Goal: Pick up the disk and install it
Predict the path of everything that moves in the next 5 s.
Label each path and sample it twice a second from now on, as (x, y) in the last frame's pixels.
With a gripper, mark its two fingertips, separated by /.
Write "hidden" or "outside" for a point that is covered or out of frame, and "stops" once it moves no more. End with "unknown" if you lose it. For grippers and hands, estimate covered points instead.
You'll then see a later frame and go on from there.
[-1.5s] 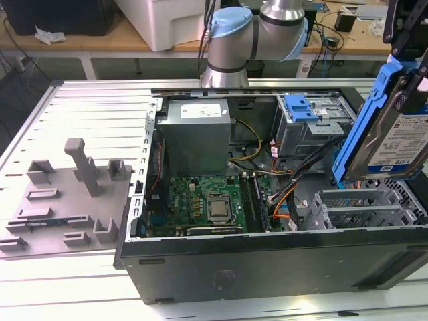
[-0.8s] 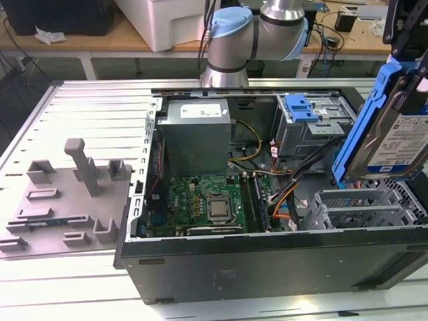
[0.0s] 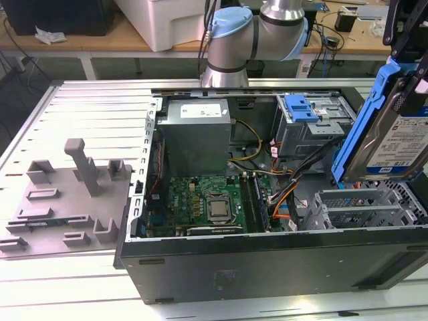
hard disk in blue caddy: (399, 127) (397, 129) (396, 131) (394, 133) (393, 135) (392, 136) (391, 137) (390, 139) (389, 141) (388, 143) (387, 144)
gripper: (388, 95)/(403, 109) (388, 96)/(402, 110) (387, 97)/(401, 111) (385, 101)/(398, 115) (383, 104)/(396, 118) (382, 105)/(396, 119) (382, 106)/(395, 120) (381, 108)/(393, 122) (379, 110)/(392, 124) (377, 113)/(390, 127) (376, 115)/(388, 129)

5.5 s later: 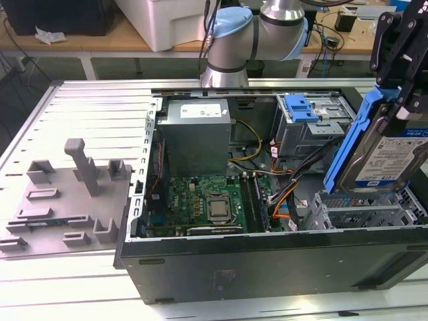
gripper: (375, 116)/(387, 131) (374, 118)/(386, 132) (373, 119)/(385, 134) (372, 121)/(385, 135) (372, 122)/(384, 136) (371, 123)/(383, 137) (371, 124)/(383, 138) stops

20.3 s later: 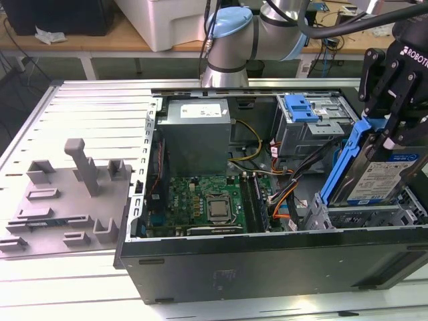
hard disk in blue caddy: (375, 167) (375, 167) (374, 168) (373, 169) (373, 170) (372, 171) (371, 172) (370, 173) (369, 175) stops
gripper: (365, 141)/(376, 156) (364, 142)/(376, 157) (364, 143)/(375, 158) (363, 144)/(374, 159) (362, 145)/(373, 160) (362, 147)/(373, 162) (361, 148)/(372, 162) (360, 149)/(371, 164) (360, 150)/(371, 165) (359, 151)/(370, 166) (357, 155)/(367, 169)

